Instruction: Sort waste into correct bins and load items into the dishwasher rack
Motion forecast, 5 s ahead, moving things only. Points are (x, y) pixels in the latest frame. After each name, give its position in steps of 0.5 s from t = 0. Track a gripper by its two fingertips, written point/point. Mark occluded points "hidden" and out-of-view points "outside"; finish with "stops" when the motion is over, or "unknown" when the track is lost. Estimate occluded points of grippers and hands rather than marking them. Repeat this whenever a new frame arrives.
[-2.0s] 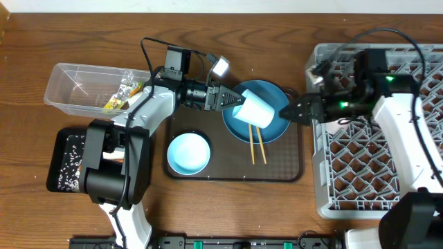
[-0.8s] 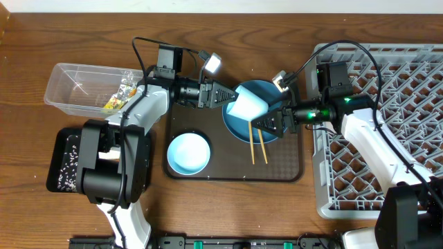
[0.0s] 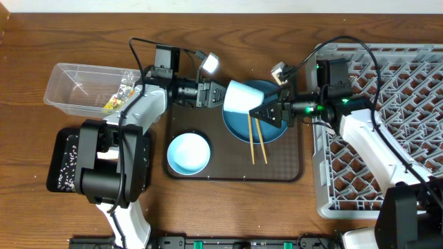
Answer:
light blue cup: (243, 98) (251, 91) (272, 90) (309, 89) (330, 127) (354, 156) (350, 163) (344, 161) stops
robot's right gripper: (252, 110)/(257, 101) (259, 103)/(265, 96) (277, 100)/(285, 97) (312, 100)/(329, 100) (330, 139)/(351, 143) (352, 161)/(375, 168) (342, 168)/(363, 175) (332, 169)/(365, 180) (334, 139)/(373, 152) (330, 134)/(367, 146) (329, 134)/(367, 146)

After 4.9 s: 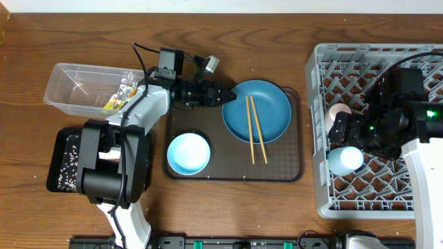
robot's left gripper: (230, 97)/(235, 97) (243, 104)/(253, 107) (239, 102)/(250, 105) (237, 101)/(249, 104) (237, 101)/(249, 104) (237, 101)/(249, 104) (237, 101)/(249, 104) (237, 101)/(249, 104) (237, 100)/(248, 104) (236, 100)/(248, 103) (239, 102)/(252, 106)
robot's right gripper: (330, 134)/(367, 146) (329, 134)/(367, 146) (329, 134)/(367, 146) (329, 134)/(367, 146) (332, 140)/(360, 149) (331, 154)/(338, 156) (342, 150)/(347, 151) (347, 158)/(354, 160) (347, 163)/(353, 165) (342, 135)/(379, 151) (342, 136)/(380, 153)

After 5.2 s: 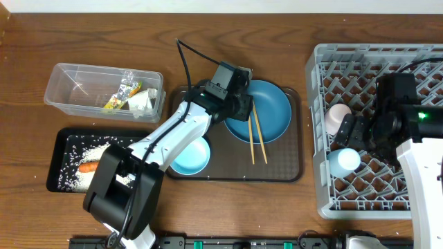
light blue bowl: (188, 154) (188, 154) (188, 154) (188, 154) (189, 154) (189, 155) (189, 155) (189, 155) (190, 153) (195, 142) (206, 113)
robot's left gripper: (238, 102)/(252, 106) (228, 102)/(240, 105) (181, 112)/(194, 111) (169, 143)/(182, 142) (168, 156)/(180, 154) (164, 157)/(177, 155) (163, 163)/(174, 162) (167, 161)/(173, 160) (170, 160)/(171, 160) (174, 149)/(174, 149) (185, 118)/(186, 118)

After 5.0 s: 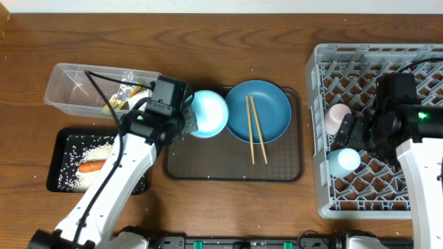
light blue bowl: (206, 113) (224, 89) (226, 89) (232, 94) (237, 97) stops
robot's left gripper: (185, 118)/(186, 118) (204, 92)/(204, 92) (206, 90)/(207, 90) (217, 93)/(217, 93) stops
robot's right gripper: (342, 136)/(380, 153) (342, 136)/(380, 153) (342, 136)/(380, 153) (342, 136)/(380, 153) (342, 136)/(380, 153) (342, 136)/(380, 153) (336, 129)/(373, 145) (318, 123)/(341, 129) (281, 107)/(302, 106) (257, 107)/(277, 102) (255, 101)/(267, 97)

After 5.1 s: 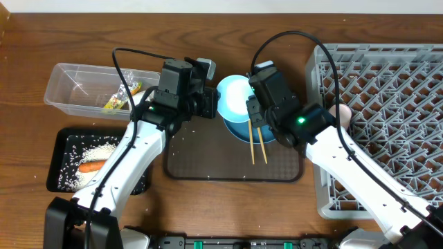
light blue bowl: (237, 99) (237, 99) (237, 99) (237, 99) (238, 99) (240, 98) (242, 98) (249, 95) (256, 92) (264, 89) (282, 84)
robot's left gripper: (219, 94)/(219, 94) (219, 94)/(219, 94) (219, 94)/(219, 94) (219, 94)/(219, 94) (219, 94)/(220, 94) (220, 94)/(220, 95) (219, 94)/(224, 96) (217, 94)/(226, 96) (215, 92)/(224, 95) (207, 91)/(217, 94) (195, 90)/(211, 93)
robot's right gripper: (255, 100)/(267, 96) (255, 95)/(263, 93) (256, 95)/(261, 93) (256, 93)/(260, 92) (259, 91)/(259, 91) (260, 91)/(260, 91) (263, 90)/(263, 90) (268, 88)/(268, 88) (273, 85)/(273, 85) (286, 83)/(286, 83) (309, 77)/(309, 77)

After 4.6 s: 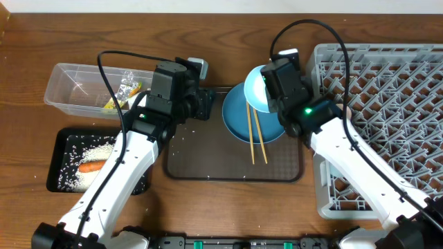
light blue bowl: (266, 89) (287, 82) (299, 79) hidden (386, 57) (402, 53) (397, 58) (387, 61) (377, 63) (362, 69) (359, 72)
robot's left gripper: (204, 92)/(214, 94) (192, 90)/(213, 94) (189, 89)/(217, 94) stops
robot's right gripper: (289, 83)/(289, 83) (314, 76)/(314, 76) (329, 70)/(329, 70) (342, 66)/(342, 66) (392, 54)/(392, 54) (426, 46)/(426, 46) (409, 48)/(409, 48) (396, 49)/(396, 49) (381, 50)/(381, 50) (344, 58)/(354, 45) (325, 58)/(336, 44)

